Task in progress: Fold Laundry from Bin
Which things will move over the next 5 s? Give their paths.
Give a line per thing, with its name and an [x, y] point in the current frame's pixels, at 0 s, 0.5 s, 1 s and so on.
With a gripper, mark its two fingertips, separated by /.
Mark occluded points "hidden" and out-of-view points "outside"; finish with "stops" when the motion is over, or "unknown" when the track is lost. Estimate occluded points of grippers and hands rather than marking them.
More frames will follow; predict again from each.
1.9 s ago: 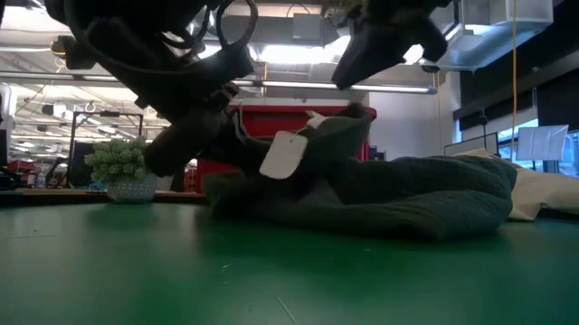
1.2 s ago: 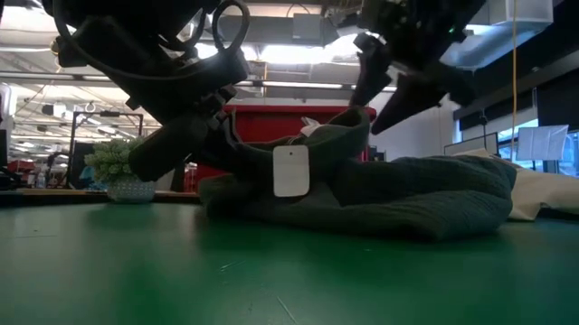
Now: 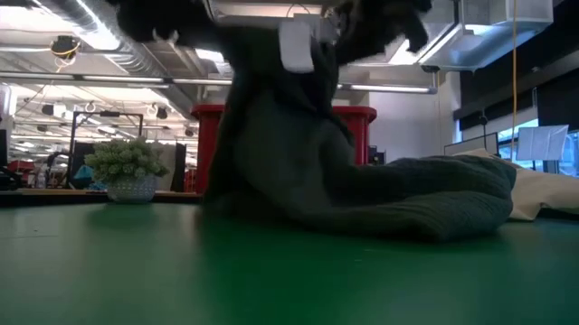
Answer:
dark green shirt: [326, 158] [285, 113] [267, 70] [280, 59] [277, 62] [272, 82] [282, 107] [298, 136] [250, 207] [231, 235] [244, 236]
left gripper: [237, 49]/[239, 45] outside outside outside outside outside outside outside [145, 39]/[152, 34] [172, 107]/[179, 103] [151, 155]/[157, 153]
right gripper: [327, 60]/[331, 63] outside outside outside outside outside outside outside [379, 96]/[384, 101] [365, 181]/[369, 186] [419, 206]/[425, 209]

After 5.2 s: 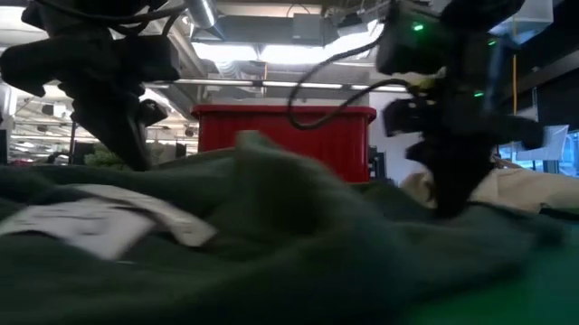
dark green shirt: [249, 237] [264, 237] [280, 237] [289, 237] [289, 237] [289, 238] [289, 238] [289, 238] [289, 241] stops
left gripper: [142, 174]/[148, 172] [147, 185]/[154, 184] [152, 196]/[159, 195] [106, 203]/[112, 201] [19, 200]/[23, 198] [0, 178]/[0, 176] [67, 153]/[71, 151] [202, 145]/[209, 144] [236, 173]/[245, 172] [218, 207]/[226, 206] [225, 181]/[231, 180]
right gripper: [441, 216]/[448, 218] [464, 218]/[471, 220] [488, 220]/[495, 222] [510, 222]/[518, 224] [541, 220]/[548, 222] [572, 205]/[577, 207] [492, 162]/[496, 166] [379, 162]/[387, 167] [373, 193]/[382, 196] [394, 209]/[402, 211] [406, 211]/[411, 212]

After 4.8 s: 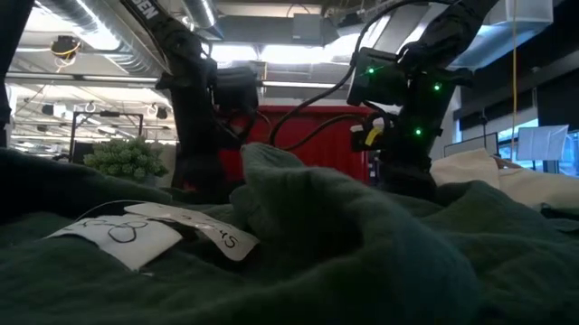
left gripper: [206, 209]/[212, 208] [253, 141]/[259, 139] [254, 168]/[261, 166] [254, 195]/[262, 193] [255, 199]/[261, 197] [217, 205]/[222, 204] [212, 160]/[217, 158] [210, 148]/[216, 146] [190, 157]/[203, 155] [163, 204]/[178, 201] [101, 226]/[110, 224]

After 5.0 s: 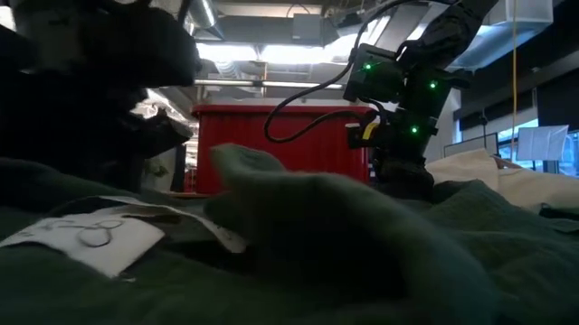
dark green shirt: [286, 247] [284, 246] [288, 238] [289, 232] stops
left gripper: [101, 226]/[110, 224] [23, 230]/[32, 228] outside outside outside [178, 172]/[187, 169] [204, 172]/[219, 167] [199, 192]/[215, 188] [204, 206]/[214, 203] [206, 189]/[216, 186] [208, 173]/[219, 169]
right gripper: [399, 210]/[404, 211] [394, 205]/[399, 206] [388, 188]/[394, 188] [390, 182]/[395, 183] [394, 159]/[401, 161] [340, 108]/[345, 113] [333, 155]/[348, 162] [355, 194]/[375, 200] stops

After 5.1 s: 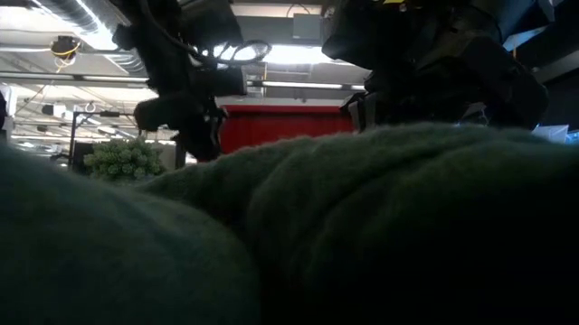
left gripper: [208, 170]/[219, 166] [195, 208]/[210, 205] [203, 204]/[210, 202] [196, 205]/[203, 203] [190, 206]/[197, 205] [184, 208]/[190, 206] [186, 168]/[193, 166] [184, 124]/[191, 120] [166, 140]/[175, 135] [145, 190]/[170, 183] [96, 223]/[122, 218]
right gripper: [358, 197]/[376, 202] [358, 197]/[375, 202] [364, 200]/[373, 203] [368, 202]/[377, 205] [372, 204]/[381, 206] [375, 206]/[385, 208] [363, 175]/[372, 178] [336, 129]/[345, 134] [305, 121]/[310, 125] [333, 160]/[341, 163] [373, 188]/[382, 191]

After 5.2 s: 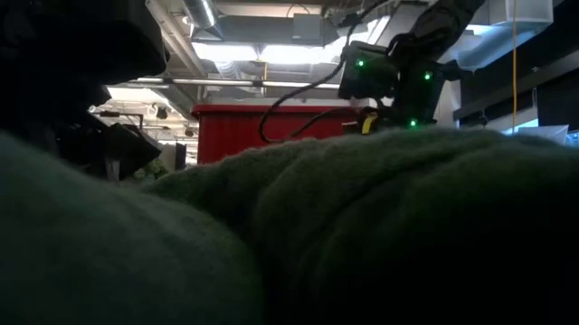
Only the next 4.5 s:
left gripper: [89, 230]/[113, 226] [89, 232]/[102, 229] [89, 233]/[98, 230] [94, 233]/[103, 230] [98, 233]/[107, 230] [99, 233]/[108, 230] [102, 233]/[111, 230] [102, 233]/[111, 230] [110, 235]/[119, 232] [110, 235]/[119, 232]
right gripper: [391, 201]/[400, 204] [386, 205]/[393, 207] [355, 171]/[361, 174] [318, 131]/[324, 136] [307, 120]/[312, 125] [301, 122]/[308, 127] [294, 131]/[300, 136] [289, 130]/[296, 135] [285, 131]/[291, 135] [293, 165]/[300, 169]

